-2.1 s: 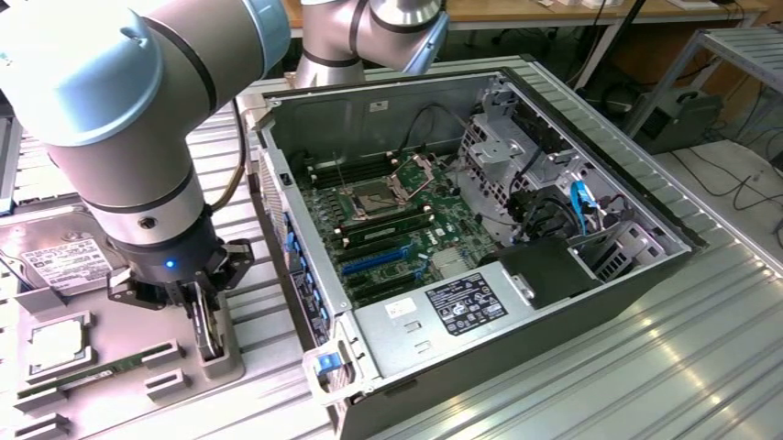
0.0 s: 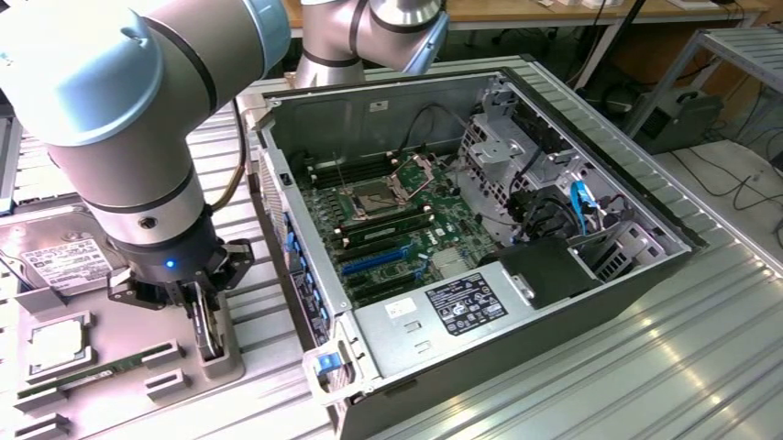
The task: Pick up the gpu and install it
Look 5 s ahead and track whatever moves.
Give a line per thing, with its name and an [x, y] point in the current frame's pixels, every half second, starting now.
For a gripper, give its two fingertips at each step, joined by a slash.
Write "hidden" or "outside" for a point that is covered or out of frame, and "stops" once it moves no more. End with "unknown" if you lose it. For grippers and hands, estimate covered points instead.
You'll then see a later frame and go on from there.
graphics card: [203, 310] [200, 303] [196, 295] [192, 288] [189, 282] [185, 275] [182, 269] [179, 263] [176, 257] [173, 251] [170, 244]
gripper: [213, 305]/[196, 310] [211, 300]/[194, 305] [208, 289]/[190, 294] [202, 274]/[183, 279] [197, 262]/[177, 267] [196, 259]/[175, 264] [194, 256]/[174, 261] [193, 253]/[172, 258] [191, 247]/[170, 253] [189, 242]/[167, 247] [187, 236]/[165, 241]

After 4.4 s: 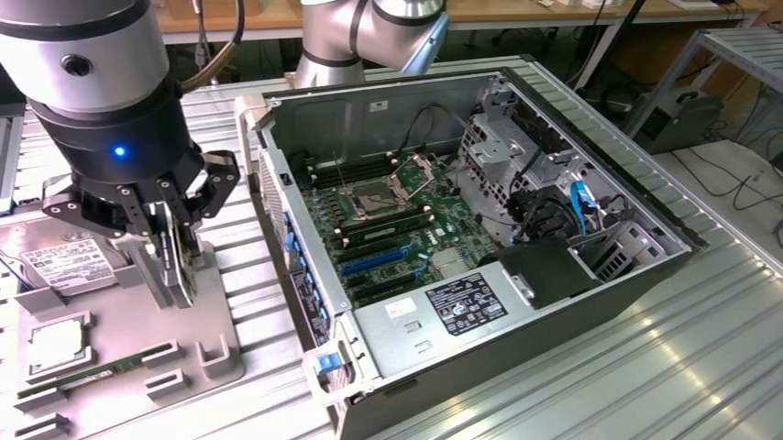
graphics card: [174, 252] [171, 246] [168, 240] [166, 233] [163, 226] [160, 219] [157, 211] [154, 203] [150, 194] [147, 186] [143, 178]
gripper: [189, 243]/[167, 248] [187, 237]/[165, 242] [185, 231]/[162, 236] [182, 225]/[159, 230] [180, 219]/[157, 224] [178, 213]/[154, 218] [175, 206]/[150, 211] [172, 198]/[147, 203] [169, 191]/[143, 195] [165, 182]/[139, 187] [161, 173]/[135, 178]

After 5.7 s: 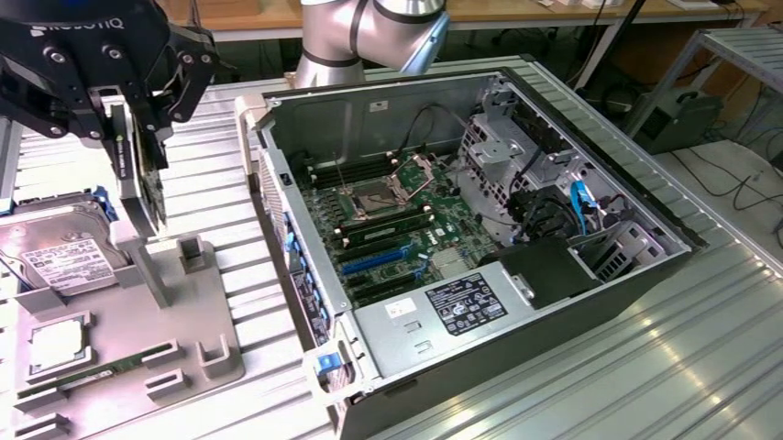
graphics card: [139, 167] [145, 165] [160, 161] [181, 156] [202, 153] [226, 149] [236, 147] [250, 144] [266, 142] [280, 140] [293, 138]
gripper: [158, 163]/[130, 167] [161, 162]/[133, 167] [176, 160]/[149, 164] [197, 156]/[171, 160] [218, 153]/[192, 157] [237, 150]/[213, 153] [247, 148]/[223, 152] [259, 146]/[236, 150] [272, 144]/[249, 147] [285, 142]/[262, 145] [299, 139]/[277, 143]

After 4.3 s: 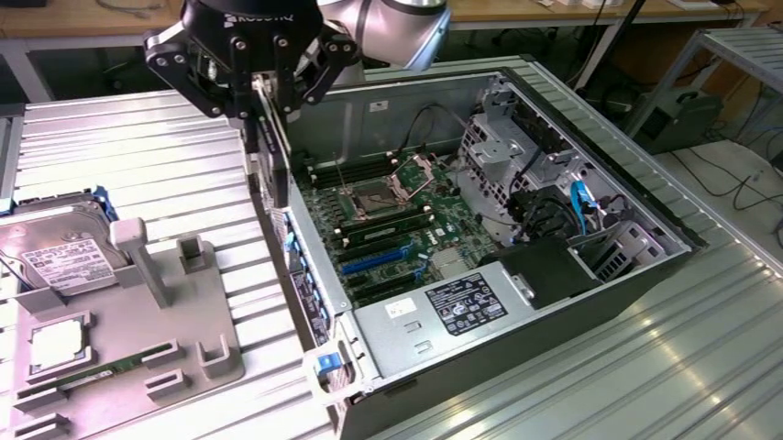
graphics card: [274, 141] [288, 139] [303, 137] [320, 135] [337, 133] [350, 131] [363, 130] [376, 128] [387, 126] [399, 124] [411, 122]
gripper: [280, 143]/[257, 146] [293, 140]/[271, 144] [306, 138]/[285, 142] [323, 135]/[302, 139] [336, 133]/[315, 137] [348, 131]/[328, 134] [362, 129]/[342, 132] [373, 127]/[354, 130] [384, 125]/[366, 128] [394, 124]/[376, 126] [404, 122]/[387, 125]

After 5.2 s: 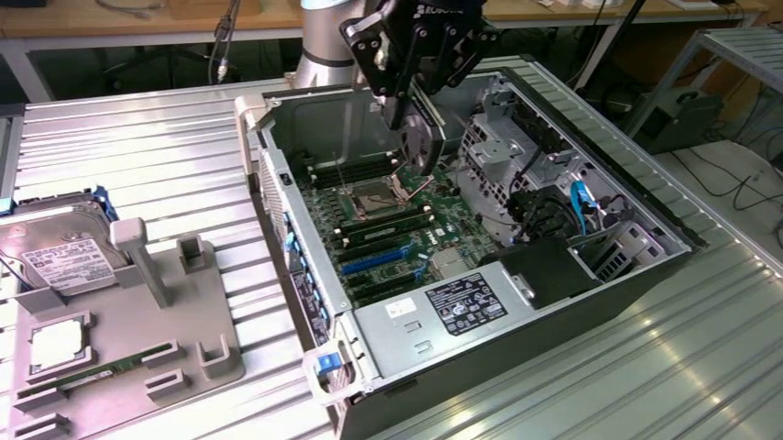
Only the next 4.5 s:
graphics card: [416, 121] [427, 119] [439, 118] [449, 116] [457, 115] [462, 115] stops
gripper: [412, 121]/[394, 123] [423, 119]/[406, 122] [433, 117]/[416, 120] [442, 116]/[425, 118] [451, 114]/[435, 117] [459, 113]/[443, 115] stops

